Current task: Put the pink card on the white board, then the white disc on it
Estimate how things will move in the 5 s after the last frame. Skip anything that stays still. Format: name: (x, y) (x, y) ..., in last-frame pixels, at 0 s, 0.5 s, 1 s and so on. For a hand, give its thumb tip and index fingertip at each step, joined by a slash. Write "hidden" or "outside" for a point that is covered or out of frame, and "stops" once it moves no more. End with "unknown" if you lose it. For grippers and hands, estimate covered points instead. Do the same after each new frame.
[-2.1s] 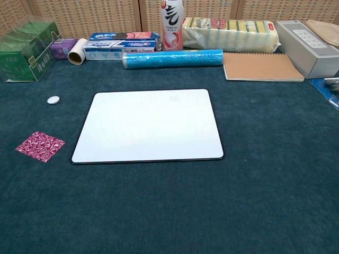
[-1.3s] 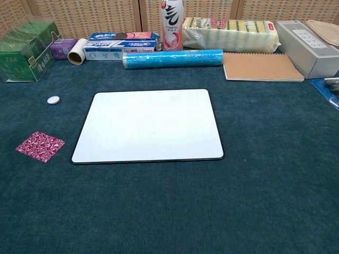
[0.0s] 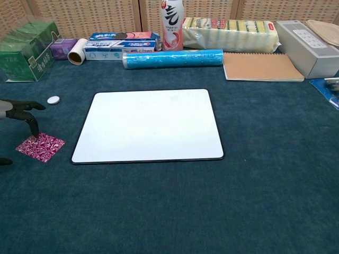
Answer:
pink patterned card: (40, 147) (40, 147) (40, 147) (40, 147) (40, 146) (45, 138) (69, 110) (130, 122) (143, 125) stops
five-fingered robot hand: (12, 162)/(37, 137) (21, 158)/(44, 132) (29, 156)/(51, 131) (31, 157)/(52, 133) (31, 157)/(51, 134) (34, 149)/(53, 126) (58, 121)/(74, 98) (121, 131)/(132, 112) (133, 129)/(150, 86) (74, 100)/(90, 59) (47, 100)/(58, 71)

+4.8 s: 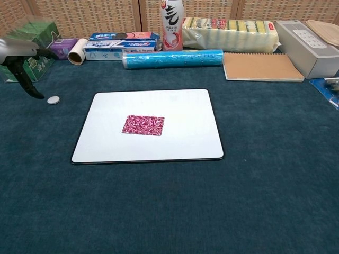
white disc: (53, 100) (53, 100) (53, 100) (53, 100) (52, 100) (54, 98) (91, 102) (126, 109) (131, 119) (133, 125) (133, 125)
five-fingered robot hand: (43, 97)/(58, 59) (51, 102)/(59, 86) (55, 106)/(62, 92) (56, 104)/(59, 95) (54, 105)/(56, 96) (55, 103)/(58, 94) (91, 107)/(96, 98) (125, 116)/(131, 105) (131, 124)/(138, 112) (131, 124)/(143, 99) (85, 112)/(104, 60)

